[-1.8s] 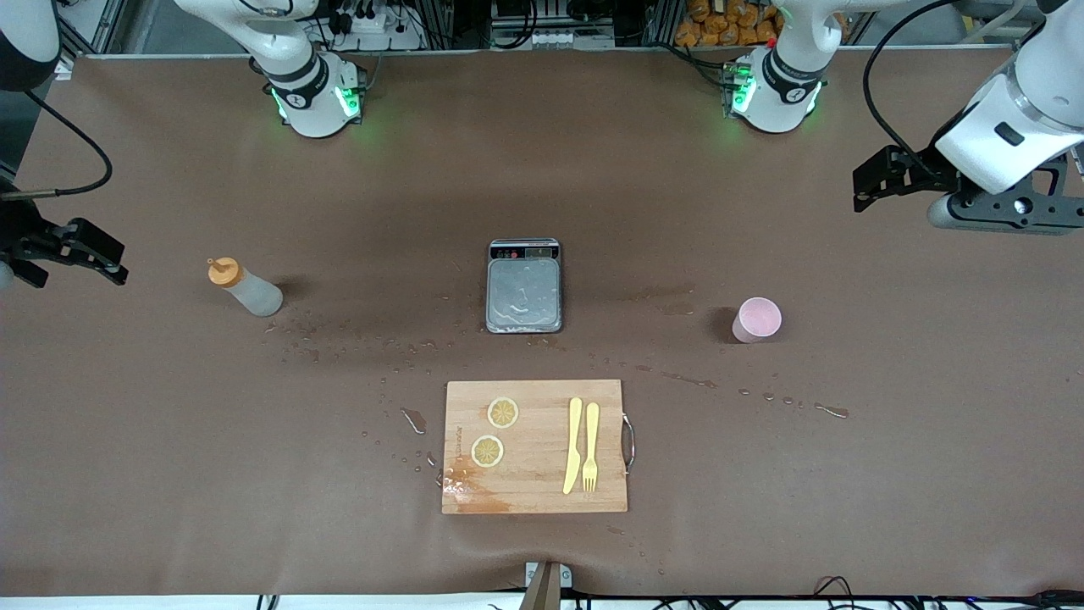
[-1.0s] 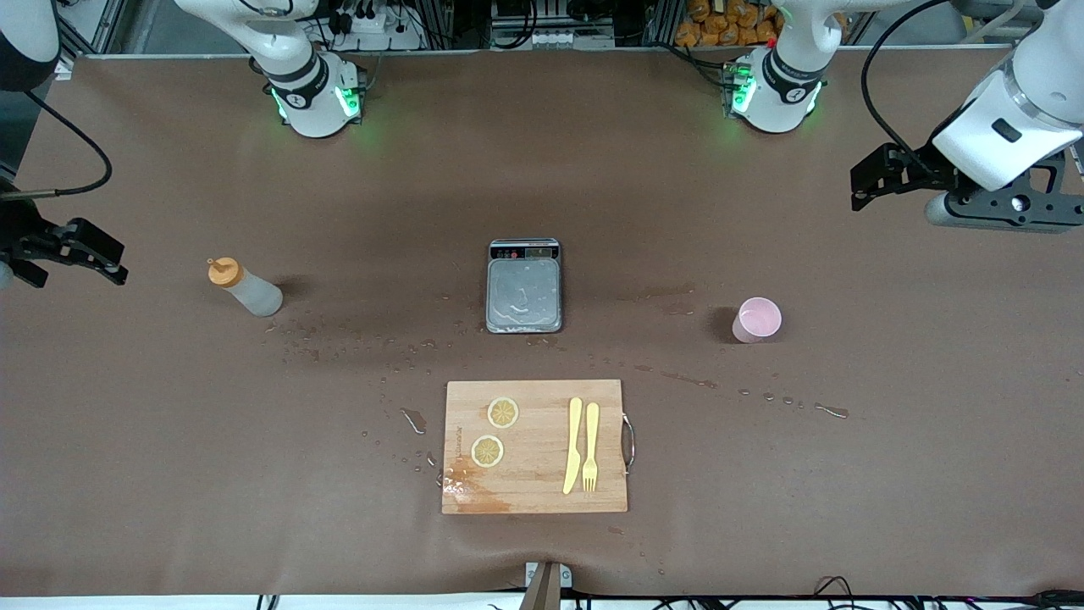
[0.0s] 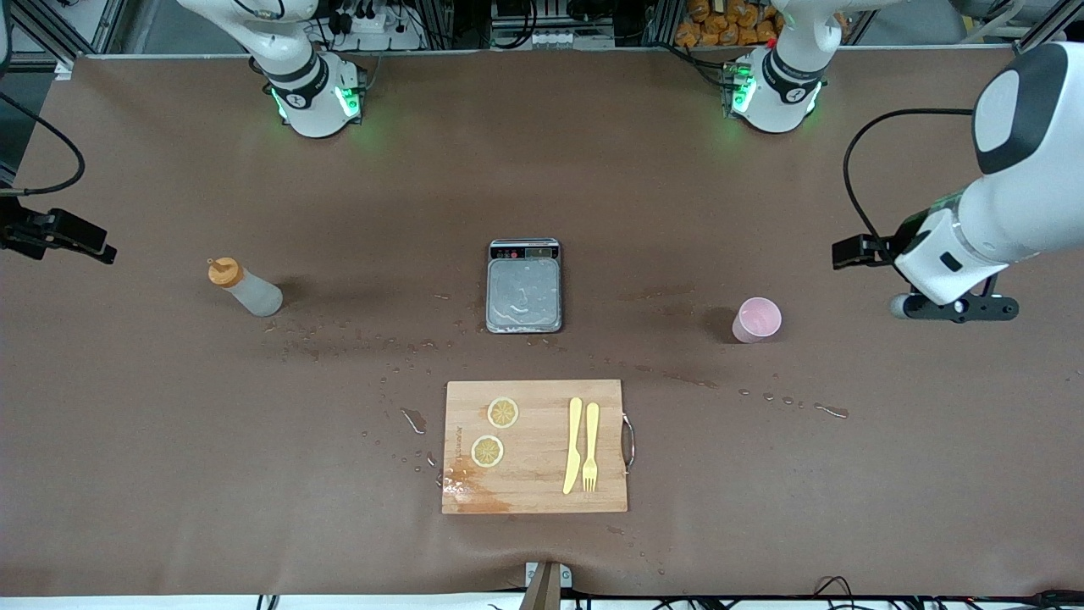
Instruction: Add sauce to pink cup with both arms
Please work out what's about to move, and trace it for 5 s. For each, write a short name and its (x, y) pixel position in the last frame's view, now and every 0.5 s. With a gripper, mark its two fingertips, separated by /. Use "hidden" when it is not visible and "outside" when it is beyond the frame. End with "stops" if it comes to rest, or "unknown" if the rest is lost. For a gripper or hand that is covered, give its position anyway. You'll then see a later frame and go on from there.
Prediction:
pink cup: (757, 319) (757, 319) (757, 319) (756, 319) (754, 320) (754, 320) (755, 324) (737, 327) (710, 327) (640, 310) hidden
robot's left gripper: (838, 264)/(900, 265) (815, 299)/(871, 299) (781, 305)/(831, 314) (769, 312)/(814, 328) (757, 312)/(800, 330) (763, 319)/(780, 326) (775, 331)/(777, 332) (787, 343)/(789, 344) (729, 332)/(731, 332) (652, 311)/(654, 312) (579, 290)/(581, 290)
robot's right gripper: (46, 253)/(111, 257) (60, 238)/(106, 253) (63, 236)/(96, 256) (64, 232)/(79, 264) (118, 245)/(127, 288) (153, 257)/(155, 300) (190, 271)/(191, 313) (208, 271)/(209, 313) (226, 272)/(228, 314) (244, 276)/(247, 317) (250, 278)/(254, 314)

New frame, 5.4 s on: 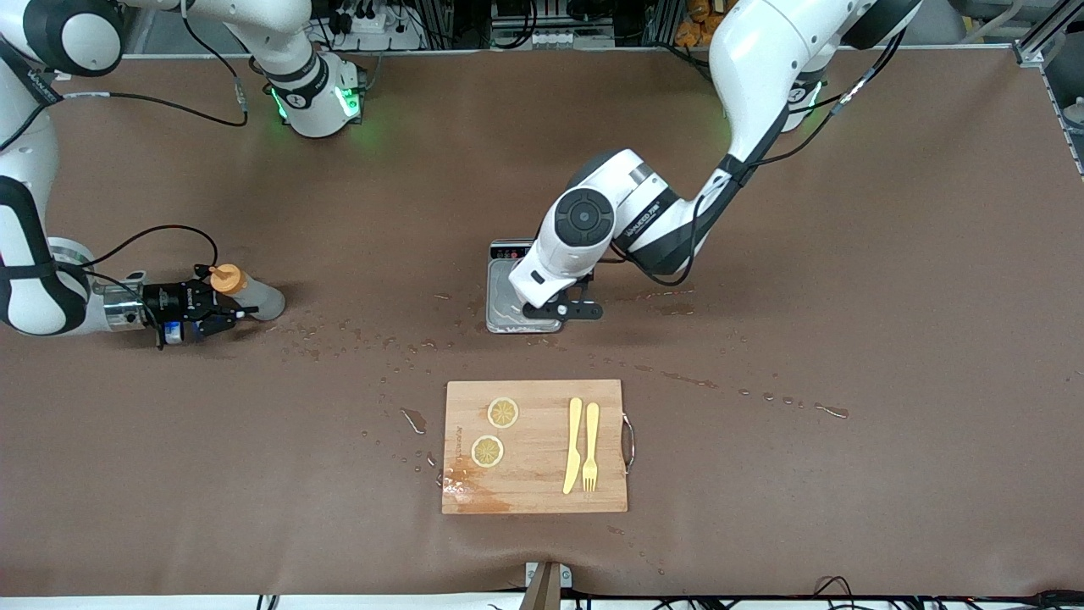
sauce bottle with orange cap: (251, 293) (244, 298) (233, 303) (233, 305) (249, 307) (303, 304) (352, 295) (385, 280) (403, 271) hidden hidden
robot's left gripper: (549, 281)/(551, 281) (532, 280)/(534, 280) (524, 283)/(540, 284) (506, 293)/(555, 295) (591, 329)/(648, 323) (716, 326)/(778, 320) (802, 281)/(871, 281) (875, 220)/(949, 225) (887, 201)/(963, 203) stops
robot's right gripper: (255, 283)/(257, 307) (249, 286)/(251, 311) (237, 290)/(240, 316) (234, 291)/(239, 318) (250, 293)/(253, 322) (298, 291)/(300, 321) (342, 279)/(339, 309) (371, 259)/(366, 289) (392, 247)/(387, 276) (405, 245)/(400, 271) (382, 260)/(378, 282)

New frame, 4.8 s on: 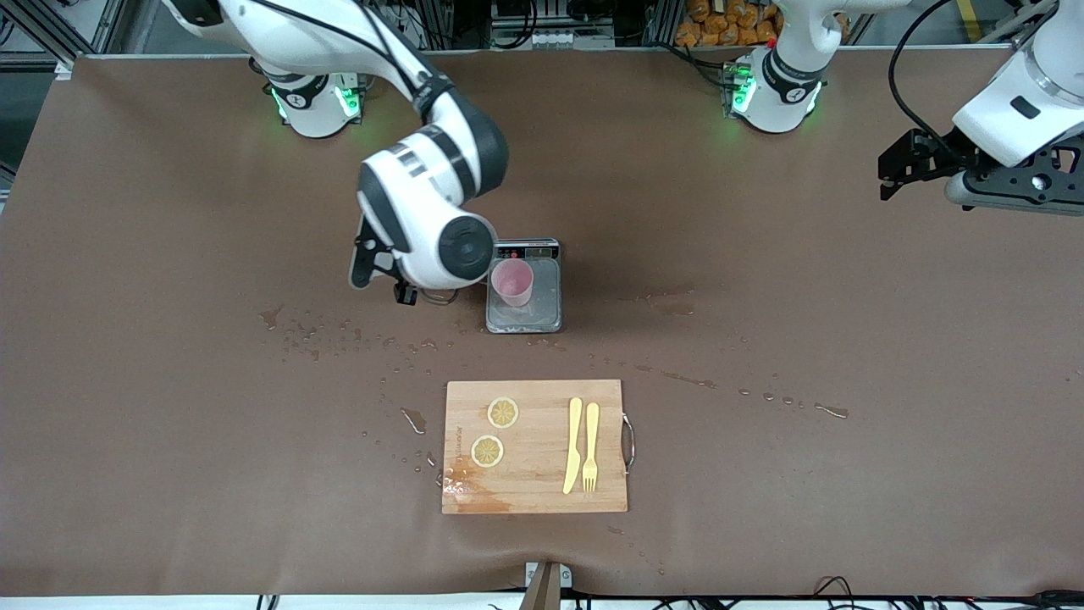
sauce bottle with orange cap: hidden hidden hidden (254, 277) (250, 285) (252, 289) (259, 295) stops
robot's left gripper: (885, 195)/(961, 204) (896, 194)/(972, 202) (927, 195)/(1005, 201) (925, 194)/(1003, 203) (924, 193)/(1003, 203) (918, 192)/(996, 202) (893, 188)/(971, 201) stops
robot's right gripper: (403, 250)/(398, 273) (297, 268)/(297, 292) (271, 263)/(274, 287) (236, 263)/(240, 286) (242, 273)/(245, 296) (249, 277)/(251, 300) (249, 278)/(251, 304) (247, 279)/(250, 305) (195, 278)/(202, 322) (145, 283)/(165, 326) (126, 286)/(161, 317)

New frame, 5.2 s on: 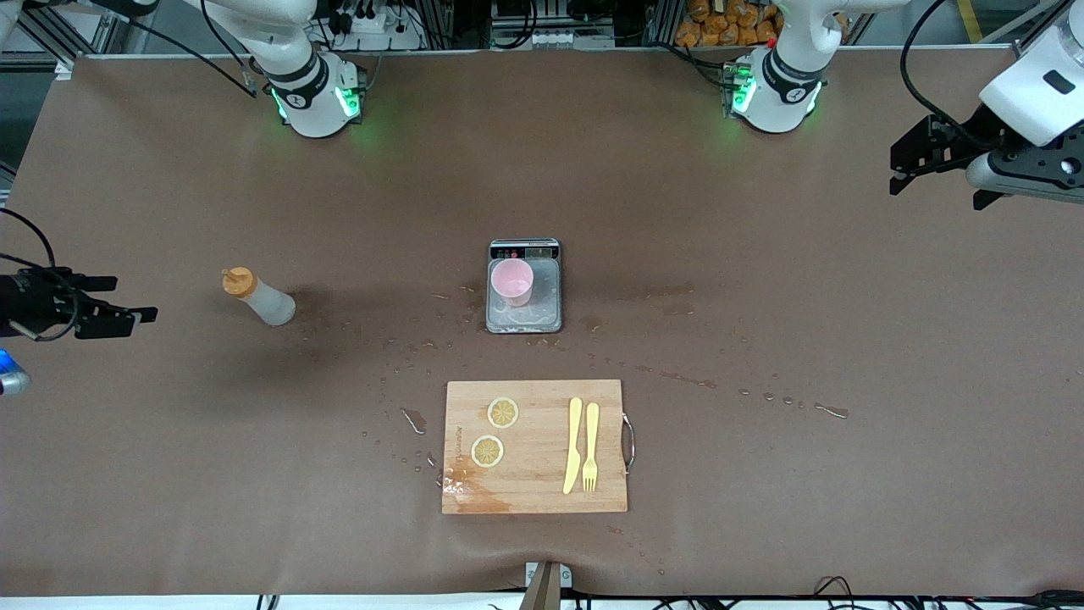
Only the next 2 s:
robot's right gripper: (117, 284)/(154, 312) (101, 273)/(157, 293) (77, 290)/(140, 293) (82, 295)/(145, 297) (63, 280)/(134, 280)

